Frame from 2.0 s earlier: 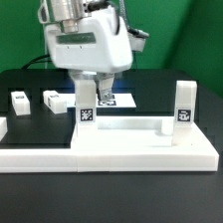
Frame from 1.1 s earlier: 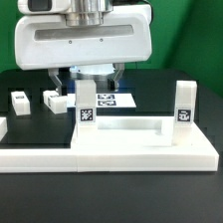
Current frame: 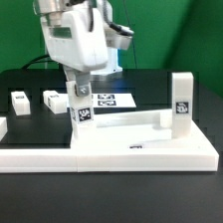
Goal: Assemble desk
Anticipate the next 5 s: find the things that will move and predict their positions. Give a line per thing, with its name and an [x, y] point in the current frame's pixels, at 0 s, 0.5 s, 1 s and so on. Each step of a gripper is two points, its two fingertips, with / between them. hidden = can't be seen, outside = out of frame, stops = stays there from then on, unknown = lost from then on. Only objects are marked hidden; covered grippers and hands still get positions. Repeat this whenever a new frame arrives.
white desk leg: [182, 105] [183, 109] [184, 112] stops
gripper: [77, 92]/[84, 95] [81, 92]/[79, 96] [89, 92]/[82, 96] [97, 85]/[85, 92] [114, 70]/[104, 76] [122, 75]/[118, 83] [126, 79]/[124, 88] [132, 91]/[133, 101] [127, 107]/[132, 114] [119, 109]/[124, 116] [108, 117]/[113, 125]

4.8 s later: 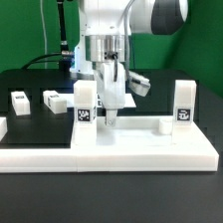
white desk top: [132, 136] [132, 136] [133, 135] [133, 135] [124, 130] [119, 127] [108, 123] [107, 121] [117, 120] [110, 118] [98, 119]
white desk leg: [85, 111] [85, 111] [87, 111] [87, 111] [97, 110] [107, 108] [128, 105] [139, 101] [162, 99] [161, 94] [147, 90]
white desk leg: [184, 111] [184, 111] [184, 110] [184, 110] [175, 101] [168, 95] [148, 88] [133, 84] [127, 81] hidden [72, 83]
gripper: [107, 117]/[112, 125] [109, 118]/[112, 123] [109, 120]/[110, 121] [109, 120]/[110, 121] [95, 117]/[96, 118] [85, 117]/[86, 118] [71, 116]/[74, 116] [70, 116]/[73, 116] [90, 116]/[93, 116] [96, 119]/[98, 120] [99, 120]/[101, 121]

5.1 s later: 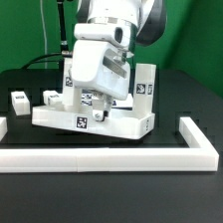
white desk top: [95, 119] [108, 125] [115, 127] [132, 131] [133, 132] [130, 130] [130, 134] stops
white desk leg: [144, 89] [147, 90] [154, 91] [168, 93] [169, 93] [166, 92] [167, 95] [168, 97] stops
white desk leg: [72, 83] [68, 90] [74, 91] [86, 93] [88, 93] [87, 92] [86, 95] stops
gripper: [100, 120]/[101, 121] [130, 124]/[130, 124] [138, 125]/[137, 126] [156, 133]/[155, 133] [157, 132]/[156, 132] [154, 133]/[153, 133] [156, 140]/[155, 141] [158, 139]/[152, 142] [159, 139]/[152, 142] [148, 101]/[144, 108] [133, 77]/[143, 88]

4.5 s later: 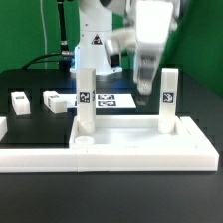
gripper: [148, 101]/[144, 108] [133, 77]/[143, 88] [111, 21]/[135, 36] [99, 24]/[127, 38] [63, 50]/[89, 54] [64, 51]/[90, 54] [58, 78]/[84, 76] [52, 80]/[79, 78] [50, 81]/[78, 78] [41, 90]/[69, 86] [40, 93]/[67, 89]

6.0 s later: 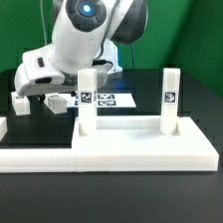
white desk leg: [55, 102] [55, 102] [55, 102] [55, 102] [55, 102] [53, 102] [54, 99] [63, 63] [73, 53] [93, 43] [113, 36]
gripper: [43, 99]/[70, 95] [42, 99]/[69, 96] [40, 98]/[67, 95] [40, 100]/[66, 97] [39, 101]/[66, 98] [47, 100]/[59, 99] [47, 99]/[59, 97] [56, 59]/[68, 57] [67, 48]/[80, 47] [86, 32]/[100, 31] [108, 22]/[123, 22]

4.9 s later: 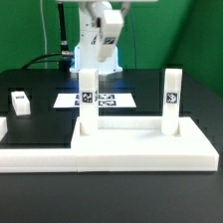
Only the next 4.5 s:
white desk leg: [109, 35] [127, 42] [145, 49] [148, 57] [147, 50] [157, 46] [169, 61] [177, 76] [184, 80] [190, 84]
gripper: [100, 27]/[115, 27] [108, 20]/[125, 21] [123, 31]/[141, 33] [135, 43]/[153, 46] [122, 36]/[140, 40] [146, 31]/[165, 32] [149, 47]/[167, 47] [164, 63]/[181, 62] [181, 64]/[197, 63] [178, 72]/[194, 71]

